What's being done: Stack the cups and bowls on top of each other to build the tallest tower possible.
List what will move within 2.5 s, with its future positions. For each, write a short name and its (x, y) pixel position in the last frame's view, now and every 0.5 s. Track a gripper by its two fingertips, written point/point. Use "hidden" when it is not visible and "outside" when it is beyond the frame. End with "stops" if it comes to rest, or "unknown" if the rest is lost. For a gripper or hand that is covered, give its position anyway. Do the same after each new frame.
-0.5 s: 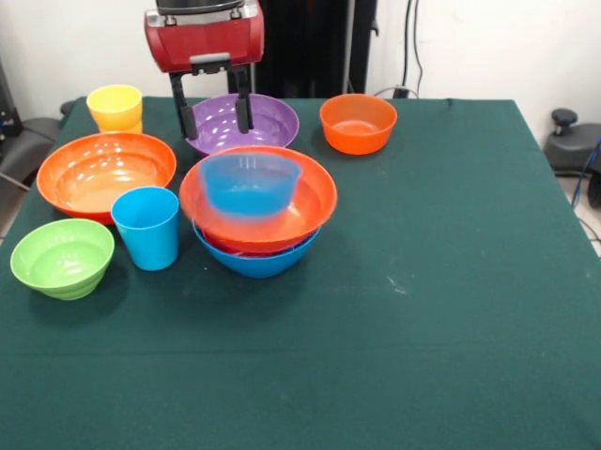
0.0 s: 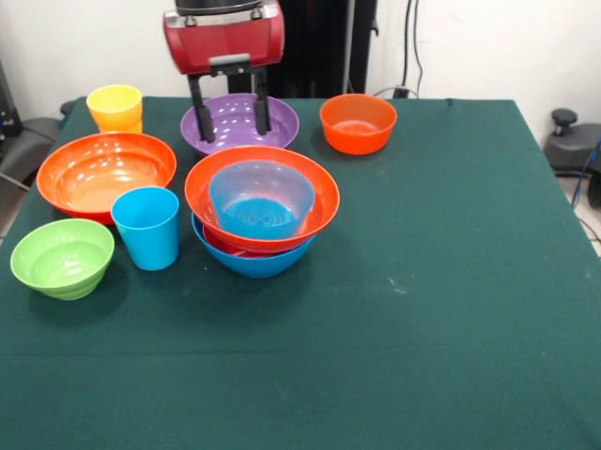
gripper: (255, 132)/(214, 138) (295, 133)/(254, 140) (315, 104)/(270, 113) (318, 75)/(267, 84) (280, 72)/(226, 81) (243, 70)/(185, 81)

